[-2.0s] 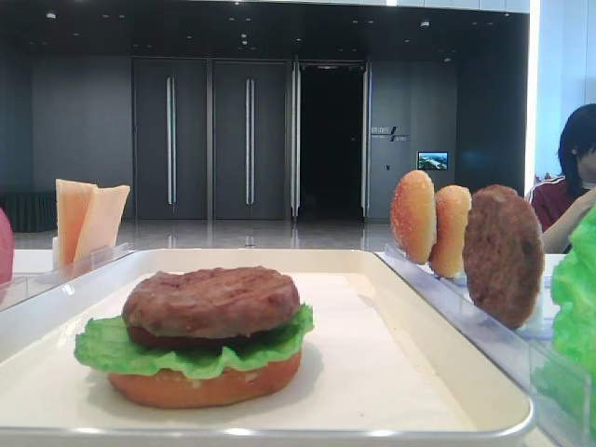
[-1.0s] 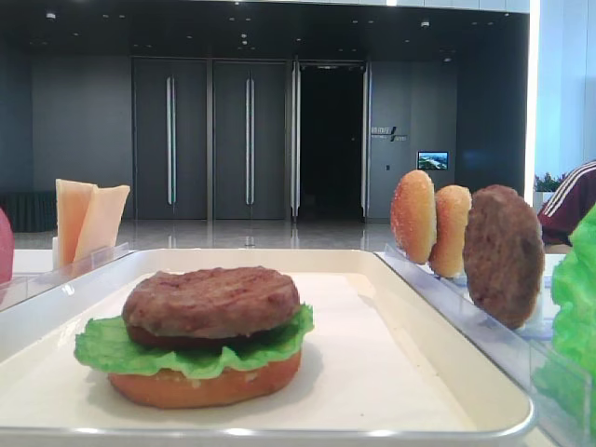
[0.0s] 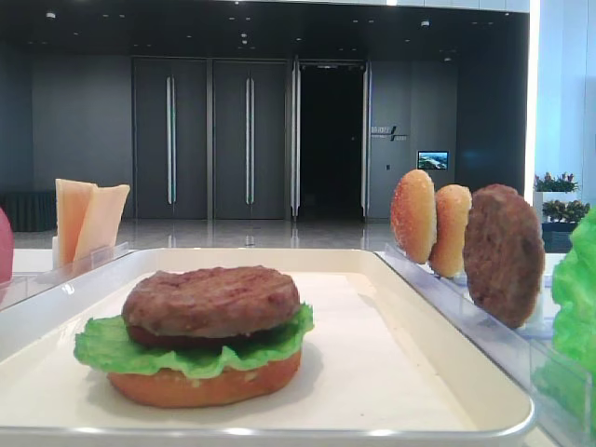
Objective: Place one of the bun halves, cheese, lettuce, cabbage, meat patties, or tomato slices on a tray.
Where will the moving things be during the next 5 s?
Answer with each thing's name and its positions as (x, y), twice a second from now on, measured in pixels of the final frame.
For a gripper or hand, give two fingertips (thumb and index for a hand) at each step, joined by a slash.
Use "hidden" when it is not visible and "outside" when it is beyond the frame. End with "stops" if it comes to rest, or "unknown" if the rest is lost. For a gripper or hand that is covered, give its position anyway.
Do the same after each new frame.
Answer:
bystander's hand: outside outside outside outside outside (564, 250)/(553, 250) outside outside (573, 129)/(569, 119) outside outside
robot's left gripper: outside outside outside/(12, 104) outside/(32, 117) (47, 149)/(102, 151) (67, 167)/(124, 166) (83, 165)/(140, 166) (86, 193)/(143, 194) (85, 218)/(141, 220) (95, 224)/(127, 225) (106, 225)/(110, 225)

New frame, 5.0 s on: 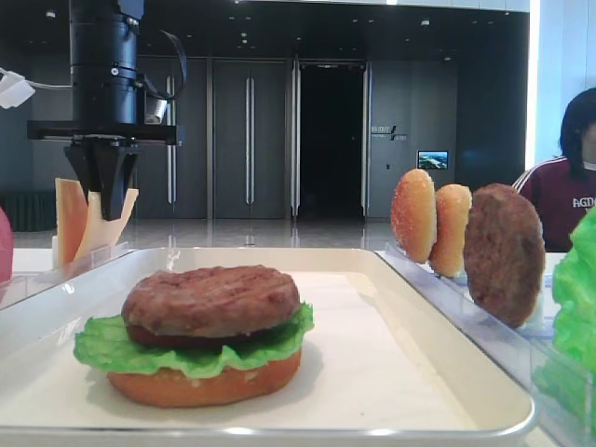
yellow cheese slice: (103, 226) (107, 197) (113, 131) (81, 85) (74, 95) (95, 120) (148, 132) (212, 161) (225, 204) (219, 219) (213, 226)
robot's left gripper: (106, 225)/(110, 225) (106, 209)/(109, 209) (103, 120)/(107, 120) (73, 65)/(77, 65) (45, 43)/(49, 42) (61, 72)/(66, 70) (133, 107)/(137, 102) (212, 145)/(217, 140) (214, 172)/(219, 167) (209, 194)/(213, 189) (195, 205)/(200, 200)

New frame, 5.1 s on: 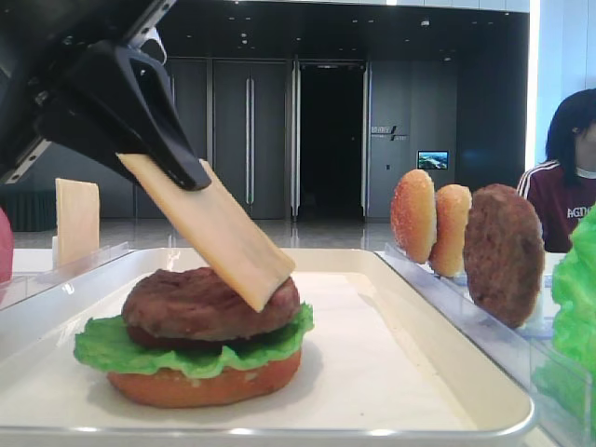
yellow cheese slice: (212, 227) (202, 234) (189, 256) (187, 276) stops
robot's left gripper: (194, 205)/(199, 200) (177, 221)/(206, 192) (143, 245)/(211, 184) (92, 251)/(169, 197) outside/(45, 142) outside outside outside stops

